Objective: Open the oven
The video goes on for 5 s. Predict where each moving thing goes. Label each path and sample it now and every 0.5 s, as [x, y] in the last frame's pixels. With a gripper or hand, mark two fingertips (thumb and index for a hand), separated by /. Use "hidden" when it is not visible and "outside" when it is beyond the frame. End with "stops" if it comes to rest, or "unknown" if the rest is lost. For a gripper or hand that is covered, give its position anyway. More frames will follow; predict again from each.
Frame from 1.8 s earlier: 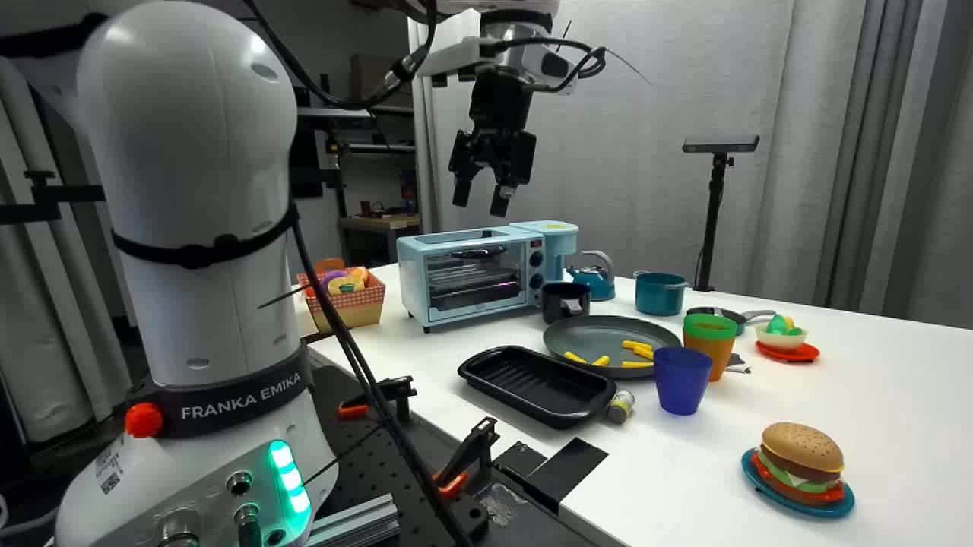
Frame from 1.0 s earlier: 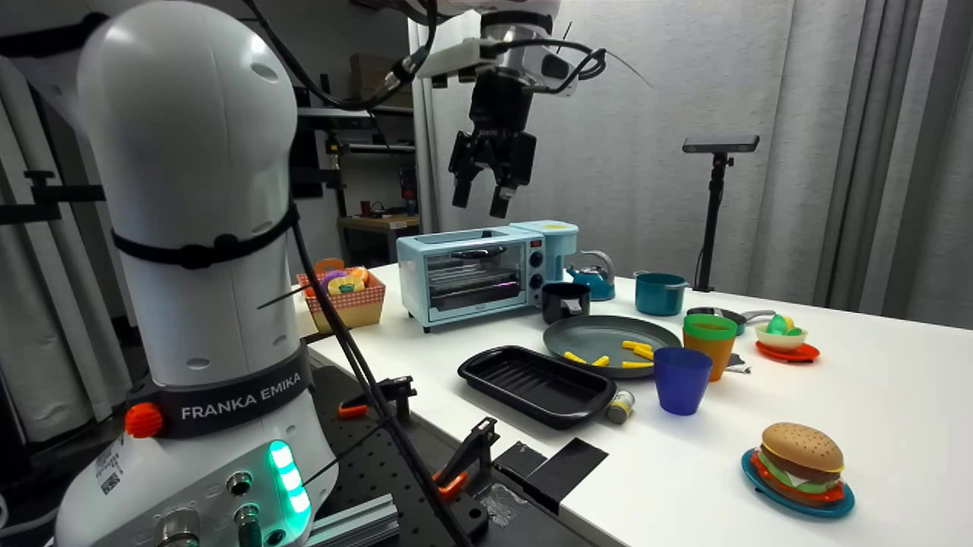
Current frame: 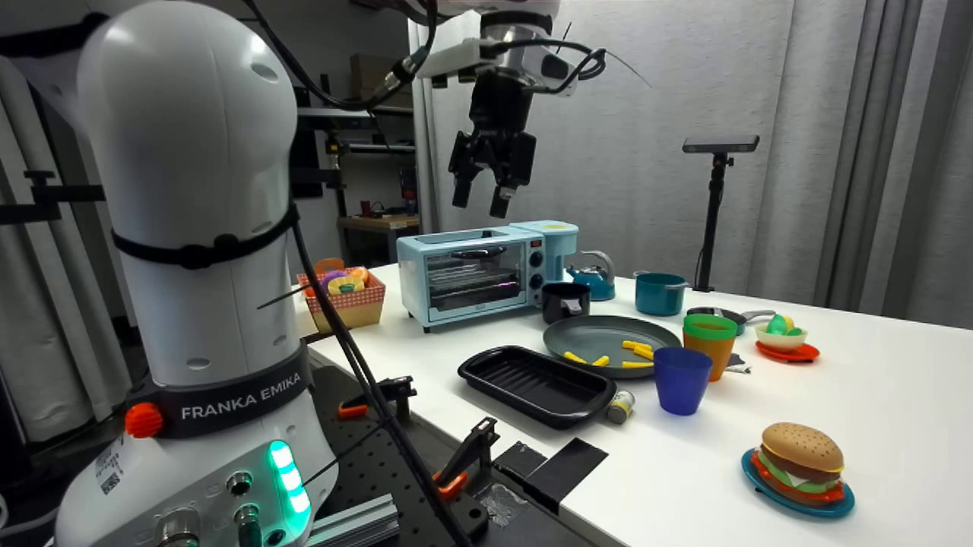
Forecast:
human hand: outside outside outside outside outside outside [0, 232]/[33, 249] [0, 229]/[42, 247] [2, 229]/[52, 248] [3, 229]/[60, 249] [5, 229]/[64, 249]
gripper: [498, 216]/[462, 208] [504, 214]/[468, 206] [520, 219]/[482, 212] [529, 223]/[490, 218] [535, 224]/[498, 219] [533, 231]/[501, 226] [539, 237]/[511, 230] [535, 240]/[510, 233] [530, 243]/[505, 237] [526, 246]/[502, 239] [524, 249]/[500, 243]

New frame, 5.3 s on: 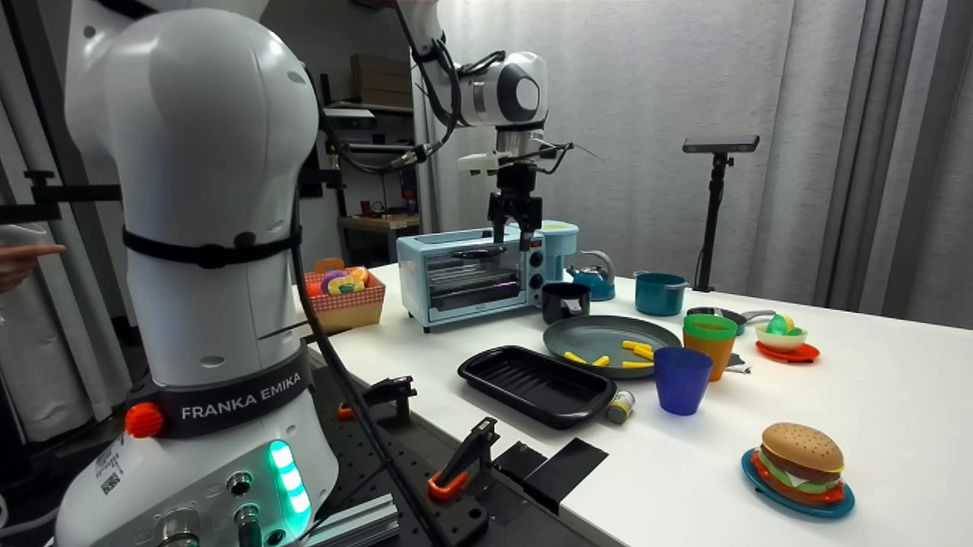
human hand: [6, 228]/[65, 248] [6, 226]/[65, 246] [3, 221]/[62, 237] [0, 213]/[57, 229] [2, 219]/[59, 238] [3, 225]/[61, 249] [4, 231]/[63, 258] [2, 229]/[58, 255] [0, 236]/[44, 260] [0, 249]/[21, 269] outside
gripper: [524, 250]/[500, 244] [521, 252]/[497, 246] [517, 253]/[493, 248] [514, 252]/[490, 248] [510, 249]/[486, 246] [507, 253]/[484, 250] [508, 263]/[485, 259] [509, 264]/[487, 260] [513, 265]/[490, 260] [523, 269]/[500, 264] [531, 275]/[508, 268]

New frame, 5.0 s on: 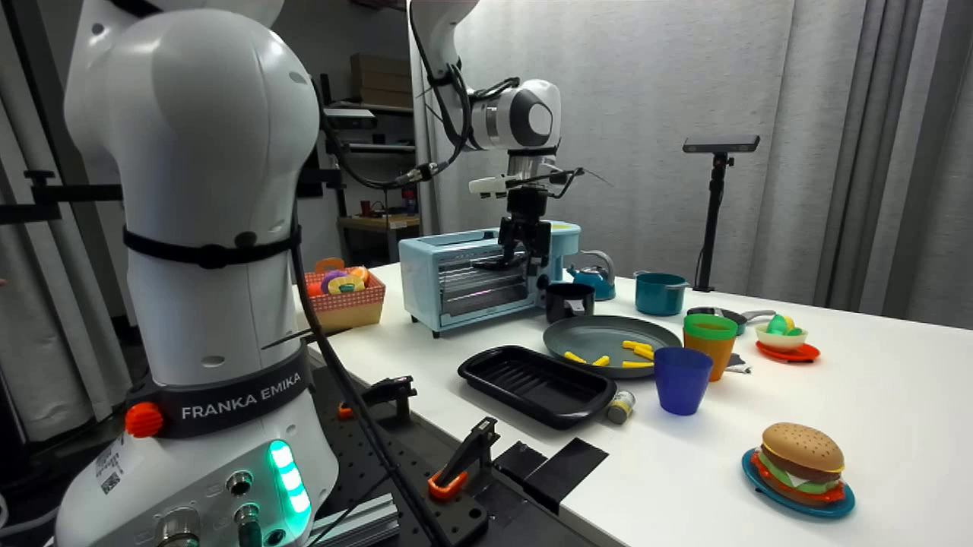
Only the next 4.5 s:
glass oven door with black handle: [486, 289] [488, 290] [490, 291] [492, 293] [496, 296] [500, 300] [505, 305] [511, 310] stops
gripper: [531, 275]/[508, 268] [535, 281]/[513, 271] [539, 289]/[516, 273] [541, 304]/[518, 277] [547, 312]/[524, 281] [550, 320]/[528, 286] [553, 327]/[533, 292] [561, 338]/[541, 302] stops

